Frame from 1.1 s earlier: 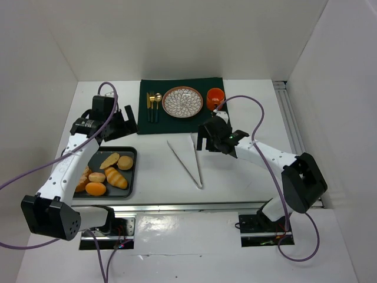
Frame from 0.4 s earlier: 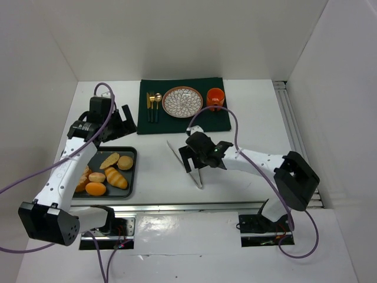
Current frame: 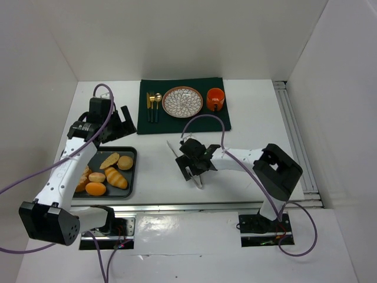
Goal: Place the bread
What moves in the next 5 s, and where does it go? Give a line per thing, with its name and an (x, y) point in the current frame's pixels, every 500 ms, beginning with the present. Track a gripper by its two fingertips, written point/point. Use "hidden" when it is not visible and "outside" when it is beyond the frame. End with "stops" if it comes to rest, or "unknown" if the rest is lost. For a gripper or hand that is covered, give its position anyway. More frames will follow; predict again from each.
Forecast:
metal tongs: (188, 161) (174, 157) (155, 154) (146, 162) (141, 167) (139, 168) (141, 166) (150, 148) (174, 118) (183, 105) (185, 114)
round bread bun: (125, 163) (125, 163) (125, 163) (125, 163) (125, 163) (125, 162) (124, 159) (134, 138) (163, 106) (175, 94) (175, 97)
robot's left gripper: (116, 136)/(135, 129) (114, 136)/(133, 129) (103, 129)/(123, 120) (96, 125)/(116, 116) (95, 127)/(115, 118) (95, 128)/(115, 119) (94, 128)/(114, 119) (92, 136)/(111, 126) (94, 142)/(113, 131) (98, 149)/(116, 139) (92, 152)/(108, 141)
robot's right gripper: (187, 176)/(204, 167) (187, 168)/(191, 166) (155, 161)/(160, 158) (147, 169)/(156, 162) (144, 173)/(153, 165) (141, 177)/(149, 168) (145, 172)/(150, 167) (146, 158)/(151, 154) (183, 115)/(188, 114) (182, 109)/(189, 108) (180, 103)/(193, 102)

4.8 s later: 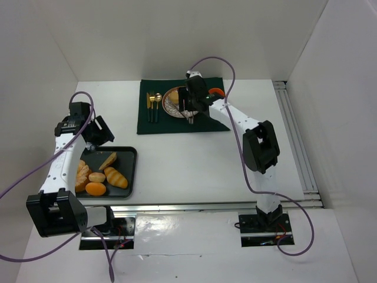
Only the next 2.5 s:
metal tongs: (183, 107) (188, 124) (190, 127) (192, 129) (186, 143) (186, 159)
robot's right gripper: (180, 107)/(193, 106) (181, 99)/(193, 98) (192, 124)/(205, 124) (200, 132)/(200, 132) (194, 142)/(194, 142) (188, 142)/(207, 140)

